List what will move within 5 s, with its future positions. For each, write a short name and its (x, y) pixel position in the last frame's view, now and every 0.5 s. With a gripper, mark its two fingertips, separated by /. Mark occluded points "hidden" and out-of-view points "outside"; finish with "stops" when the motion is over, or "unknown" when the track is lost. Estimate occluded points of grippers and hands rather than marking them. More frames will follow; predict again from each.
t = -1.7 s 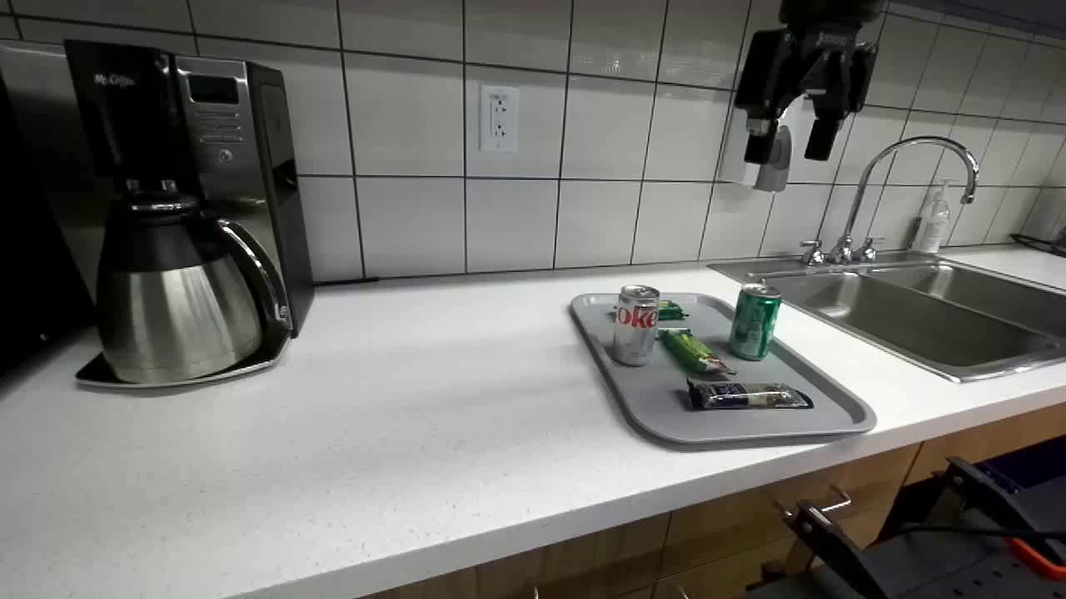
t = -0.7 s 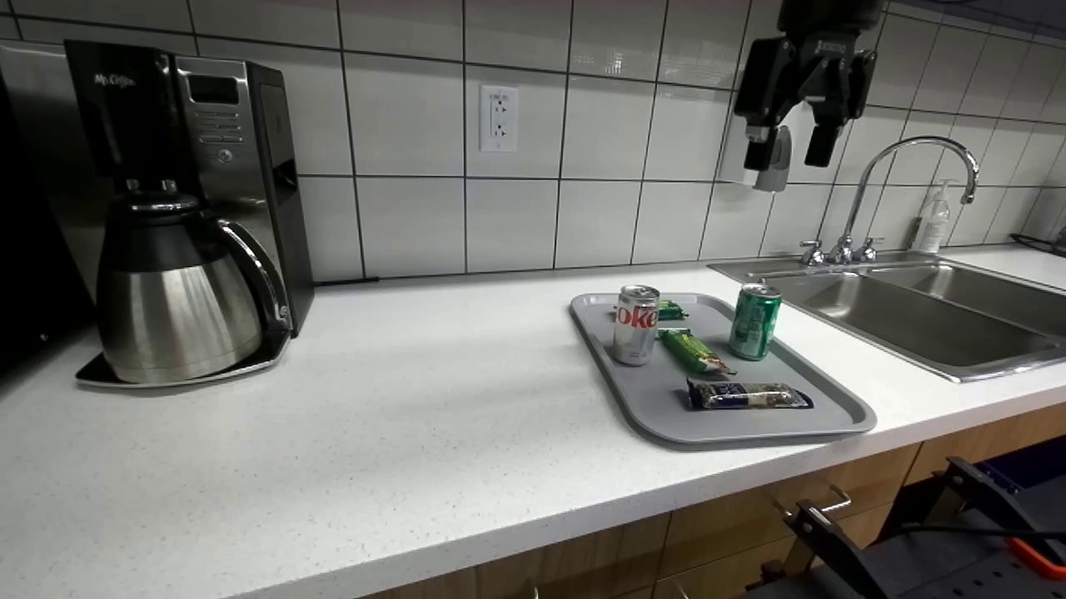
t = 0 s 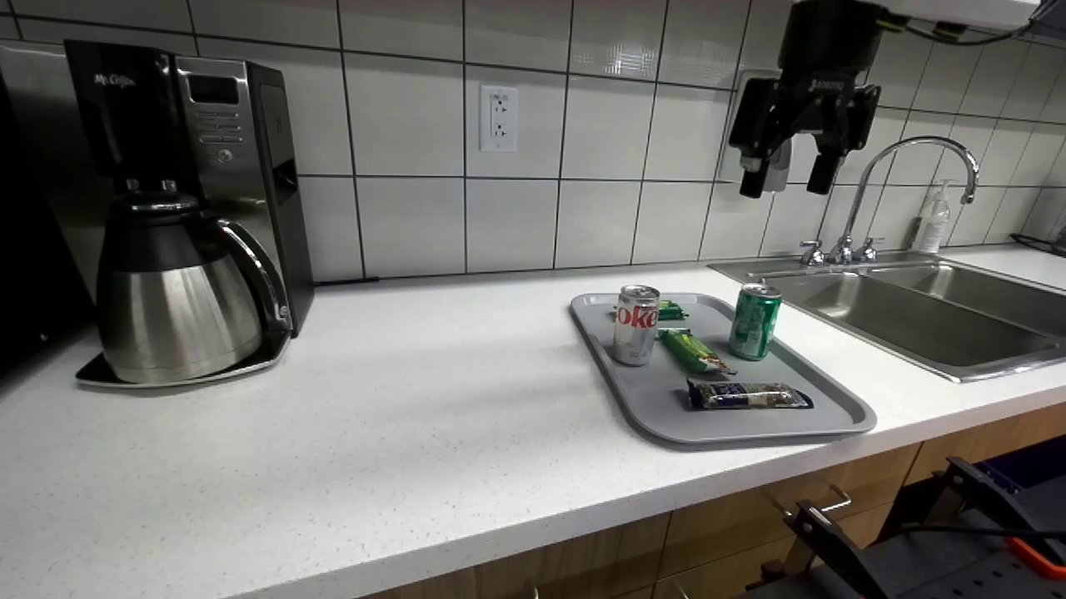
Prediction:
gripper: (812, 191)/(753, 196) (812, 216)/(746, 219) (816, 238)/(741, 239) (819, 262)/(738, 259) (810, 278)/(728, 271) (805, 294)/(723, 284) (792, 308)/(713, 293) (791, 331)/(714, 313) (805, 354)/(729, 334) (808, 377)/(733, 353) (801, 398)/(729, 370)

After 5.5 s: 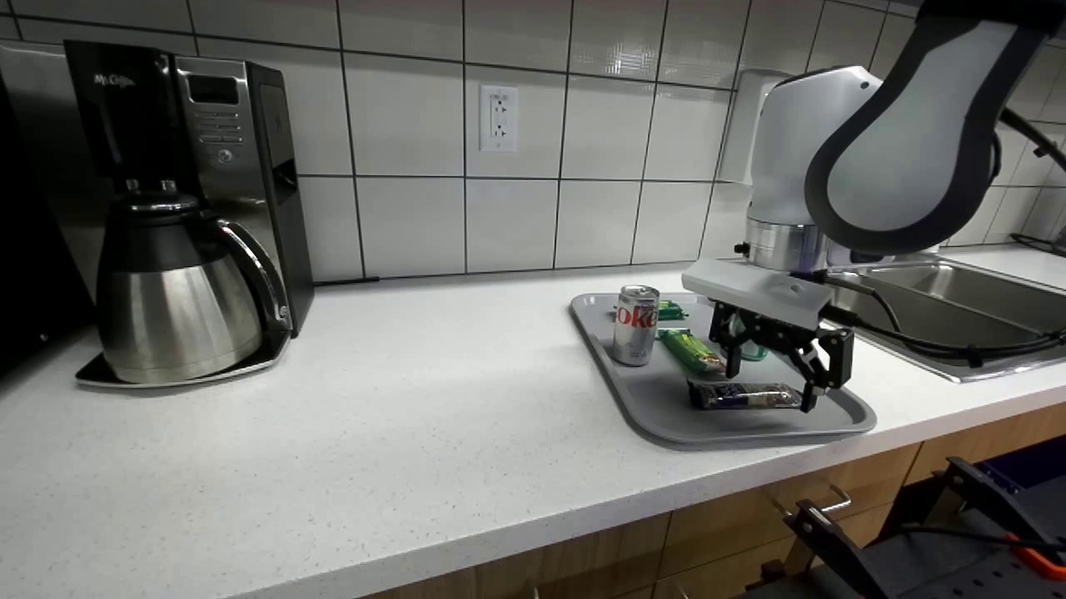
dark blue snack bar: (750, 396) (750, 396) (750, 396) (750, 396) (751, 400) (751, 403) (750, 401) (734, 390) (713, 362) (695, 336) (682, 311)
gripper: (804, 406)/(733, 378) (805, 412)/(734, 383) (805, 414)/(734, 384) (799, 416)/(731, 384) (773, 412)/(736, 394) (766, 408)/(743, 396) (765, 407)/(742, 396) (751, 396)/(728, 385) (732, 367)/(710, 356) (713, 341)/(692, 329) (701, 316)/(680, 305)

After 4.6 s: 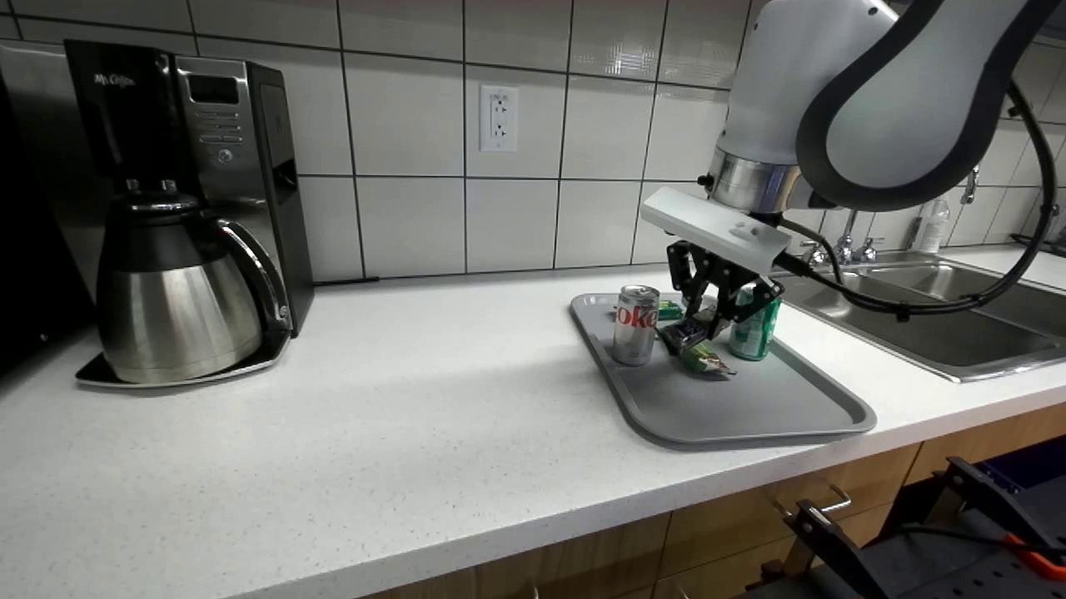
dark blue snack bar: (691, 331) (680, 306) (669, 289) (659, 272) (636, 270) (604, 280) (578, 296) (555, 313) (539, 329) (529, 344) (519, 359)
gripper: (710, 335)/(689, 324) (699, 311)/(678, 300) (693, 289)/(672, 277) (677, 277)/(656, 266) (652, 271)/(630, 261) (622, 280)/(599, 271) (593, 294)/(569, 287) (569, 309)/(544, 303) (549, 325)/(524, 320) (533, 343)/(508, 339) (530, 356)/(506, 354)

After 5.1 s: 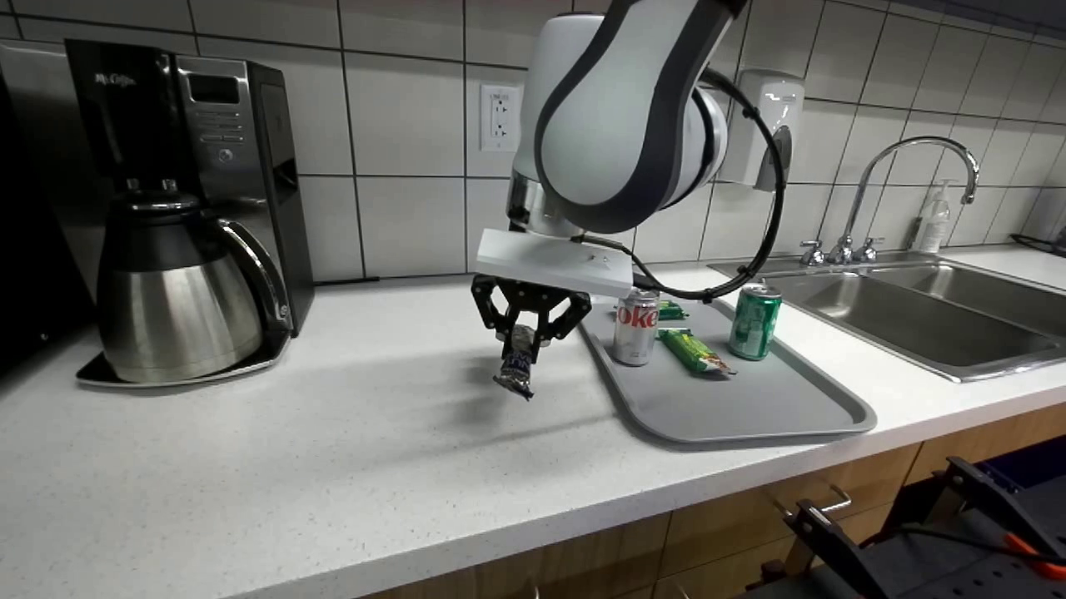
dark blue snack bar: (518, 361) (521, 368) (524, 377) (526, 386) (524, 392) stops
gripper: (530, 358)/(506, 355) (531, 364)/(507, 363) (536, 373)/(512, 372) (538, 381)/(513, 381) (555, 371)/(493, 371) (554, 354)/(486, 353) (557, 320)/(490, 316) (563, 286)/(499, 280) (580, 260)/(517, 251) (608, 246)/(547, 236) (642, 242)/(583, 234)

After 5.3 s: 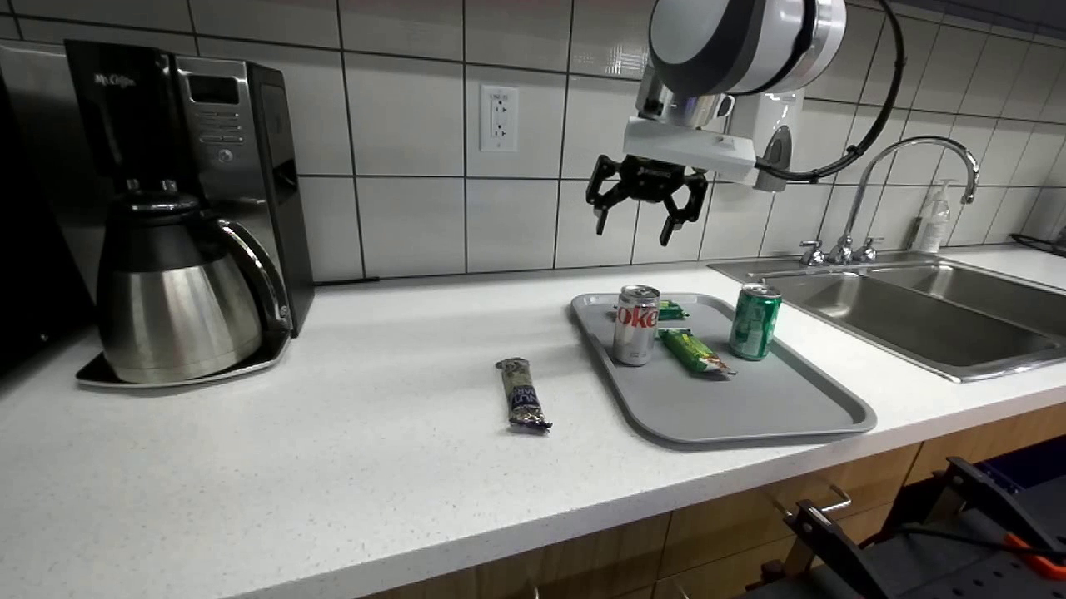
gripper: (660, 242)/(601, 233) (692, 247)/(635, 240) (715, 254)/(658, 249) (727, 264)/(670, 260) (734, 272)/(677, 268) (736, 283)/(678, 280) (735, 294)/(677, 292) (729, 302)/(672, 301) (722, 311)/(666, 311) (716, 314)/(661, 314) (712, 313)/(658, 313)

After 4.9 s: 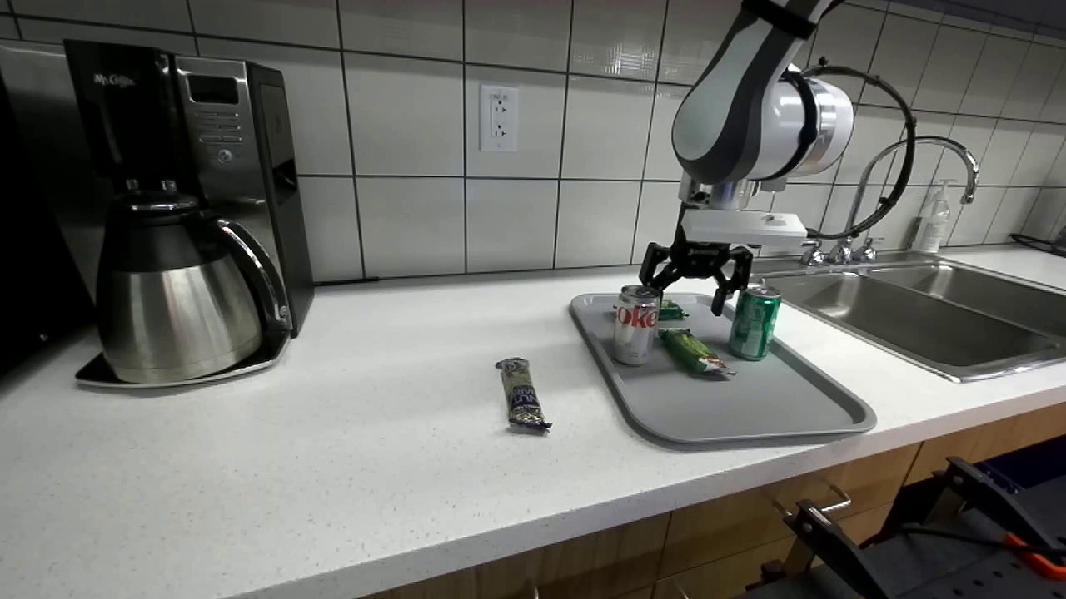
gripper: (712, 313)/(658, 313) (713, 313)/(658, 313) (714, 311)/(660, 311) (710, 304)/(656, 304) (705, 290)/(651, 289) (706, 287)/(652, 286) (706, 287)/(652, 286) (706, 287)/(652, 286) (718, 279)/(664, 281) (711, 276)/(655, 279) (709, 286)/(651, 287)

